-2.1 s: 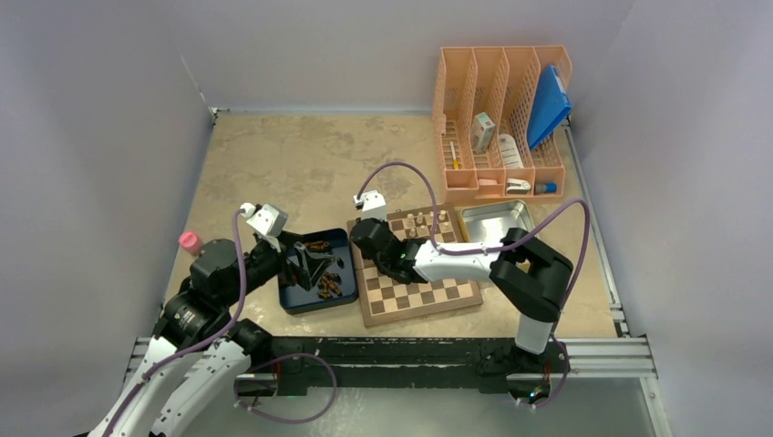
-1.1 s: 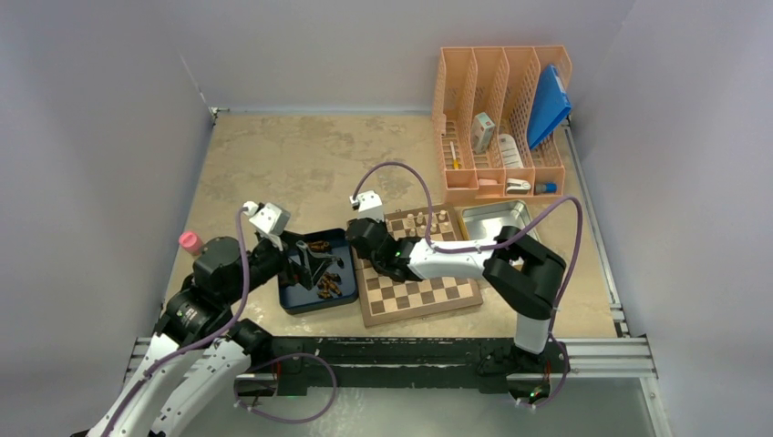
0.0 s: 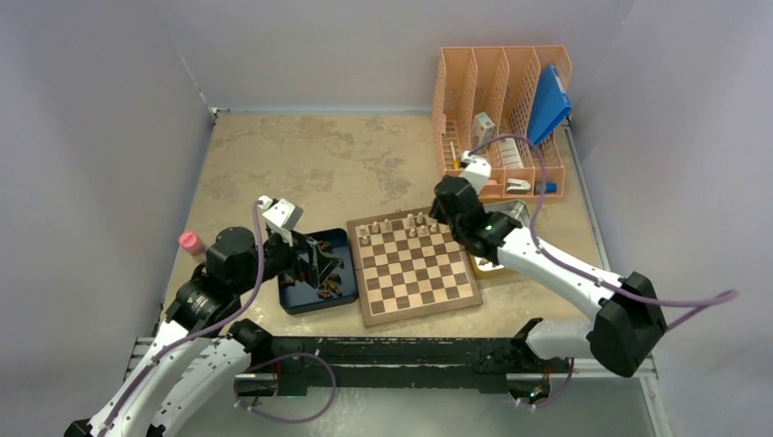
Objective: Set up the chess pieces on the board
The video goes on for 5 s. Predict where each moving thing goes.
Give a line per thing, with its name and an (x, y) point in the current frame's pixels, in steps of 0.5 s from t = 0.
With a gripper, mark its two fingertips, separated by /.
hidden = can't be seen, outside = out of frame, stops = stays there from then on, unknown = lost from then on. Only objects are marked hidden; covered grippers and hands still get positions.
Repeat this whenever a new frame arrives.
tall light wooden chess piece: hidden (496, 248) (498, 247) (498, 247) (498, 247) (498, 248) (499, 249) (496, 238) (493, 225) (493, 252) (493, 256)
robot's right gripper: (434, 201)/(446, 204) (496, 214)/(505, 220) (515, 227)/(523, 235) (507, 227)/(515, 233) (506, 233)/(514, 239) (505, 234)/(511, 239) (505, 237)/(511, 242) (502, 236)/(509, 241) (500, 218)/(507, 223) (493, 196)/(501, 201) (493, 190)/(500, 200)

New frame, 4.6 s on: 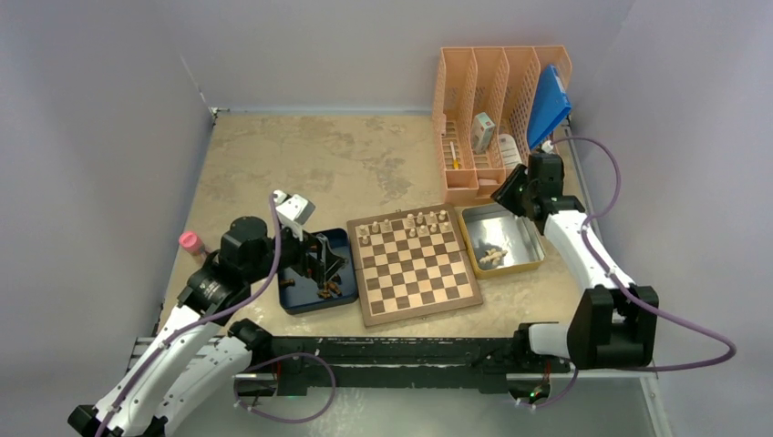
tall light wooden chess piece: (493, 256) (493, 256) (493, 256) (493, 256) (493, 256) (493, 256) (492, 256) (492, 252) (492, 240) (485, 229) (471, 221)
light wooden pawn: (499, 254) (499, 254) (499, 254) (499, 254) (499, 254) (499, 254) (499, 254) (500, 249) (502, 237) (494, 225) (479, 217)
robot's left gripper: (319, 238)/(347, 258) (320, 241)/(349, 258) (335, 226)/(365, 234) (334, 228)/(365, 235) (337, 228)/(368, 233) (336, 232)/(367, 236) (333, 233)/(365, 237) (331, 232)/(363, 236) (328, 223)/(360, 226) (333, 210)/(362, 211) (379, 207)/(401, 214)
robot's right gripper: (493, 195)/(501, 200) (492, 193)/(499, 204) (499, 206)/(506, 218) (501, 235)/(507, 244) (506, 239)/(512, 248) (505, 243)/(511, 253) (502, 246)/(507, 254) (504, 247)/(505, 250) (509, 231)/(511, 234) (497, 223)/(498, 225) (482, 215)/(483, 218)

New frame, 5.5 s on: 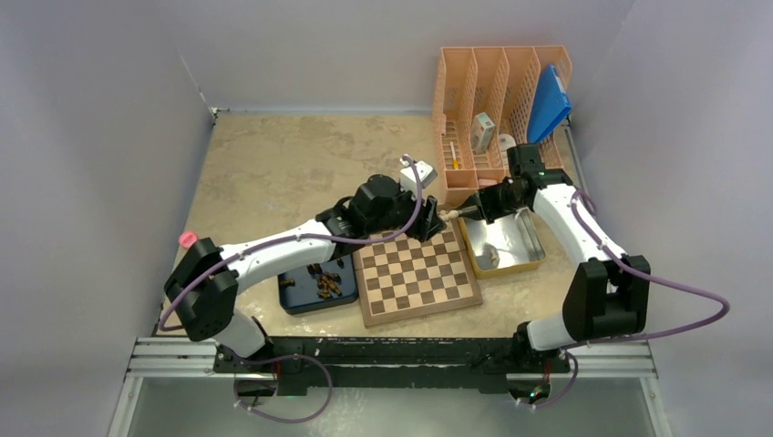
tall light wooden chess piece: (455, 214) (455, 210) (452, 211) (451, 212) (436, 212) (418, 211) hidden hidden hidden hidden (397, 220)
light wooden pawn: (461, 211) (460, 209) (458, 210) (458, 210) (462, 203) (468, 195) (466, 215) stops
robot's left gripper: (430, 211)/(444, 223) (437, 207)/(447, 216) (434, 211)/(446, 221) (434, 213)/(441, 218) (431, 217)/(435, 220) (416, 210)/(420, 212) (389, 226)/(392, 229) (394, 211)/(397, 214) (395, 211)/(397, 214) (393, 217)/(395, 220) (394, 218)/(397, 221)
robot's right gripper: (458, 211)/(459, 214) (453, 208)/(454, 211) (453, 209)/(453, 212) (452, 209)/(453, 212) (454, 210)/(455, 213) (468, 191)/(470, 193) (471, 218)/(473, 219) (467, 212)/(469, 212) stops

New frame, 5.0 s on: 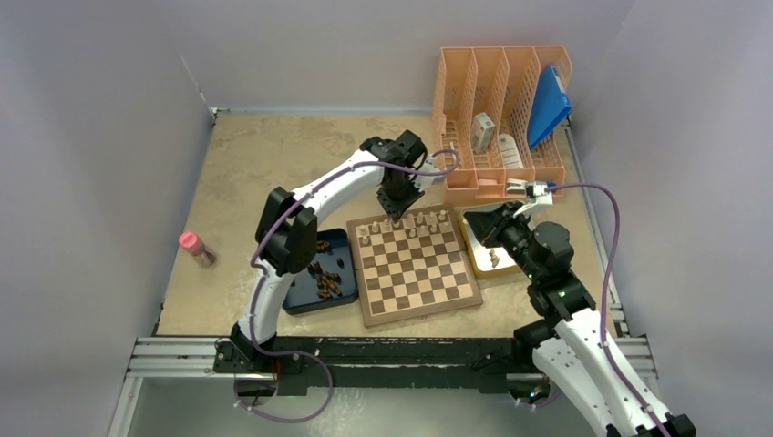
light wooden pawn: (465, 216) (465, 216) (465, 216) (465, 216) (465, 216) (465, 216) (462, 220) (443, 230) (415, 243) hidden hidden
robot's left gripper: (394, 218)/(397, 221) (397, 218)/(399, 221) (395, 216)/(400, 223) (397, 218)/(400, 223) (398, 219)/(401, 223) (396, 216)/(401, 224) (403, 198)/(413, 211) (363, 174)/(380, 183) (332, 201)/(347, 207) (321, 215)/(339, 222) (321, 217)/(339, 223)
robot's right gripper: (467, 212)/(469, 212) (467, 212)/(469, 212) (467, 212)/(469, 212) (467, 212)/(469, 212) (467, 212)/(469, 212) (467, 213)/(469, 213) (464, 215)/(466, 215) (447, 221)/(449, 221) (402, 247)/(404, 247) (390, 250)/(393, 250) (382, 256)/(391, 255)

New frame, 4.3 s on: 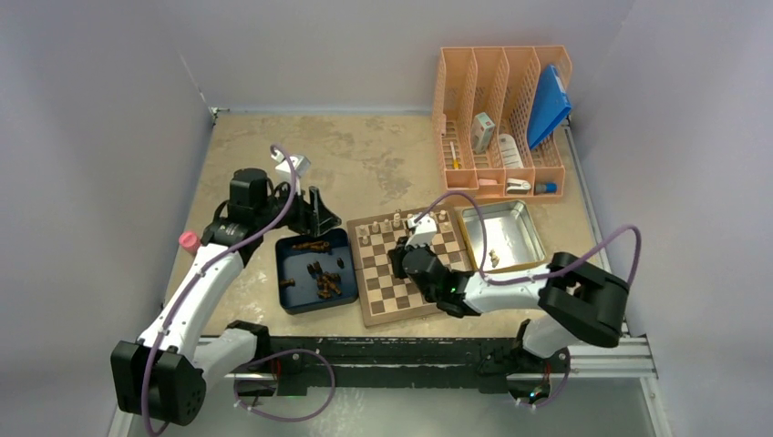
robot's right gripper: (391, 250)/(393, 249) (387, 253)/(391, 253) (374, 259)/(381, 257) (379, 260)/(386, 258) (388, 260)/(394, 258) (390, 262)/(395, 261) (393, 259)/(395, 258) (404, 233)/(406, 233) (398, 232)/(401, 231) stops

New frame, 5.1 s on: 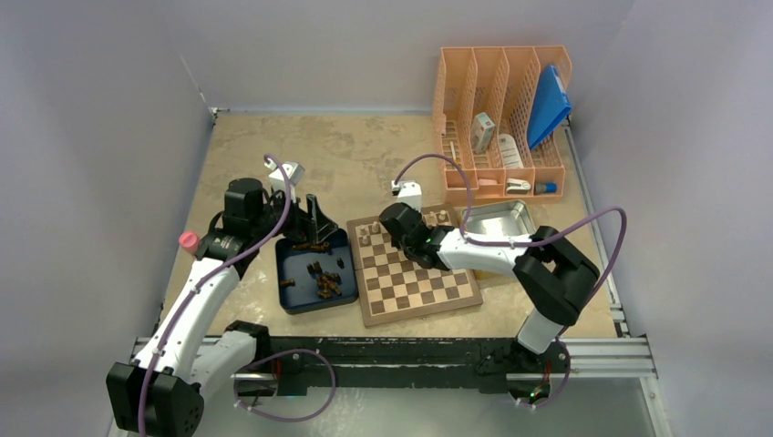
light wooden pawn: hidden hidden (492, 254) (492, 254) (492, 254) (491, 254) (490, 254) (489, 255) (484, 251) (477, 245) (486, 248)
robot's right gripper: (396, 229)/(403, 228) (401, 214)/(408, 214) (457, 200)/(463, 203) (498, 231)/(506, 240) (494, 238)/(504, 252) (491, 241)/(500, 253) (489, 242)/(494, 249) (488, 237)/(496, 247) (484, 241)/(495, 256) (475, 242)/(480, 250) (479, 239)/(479, 239)

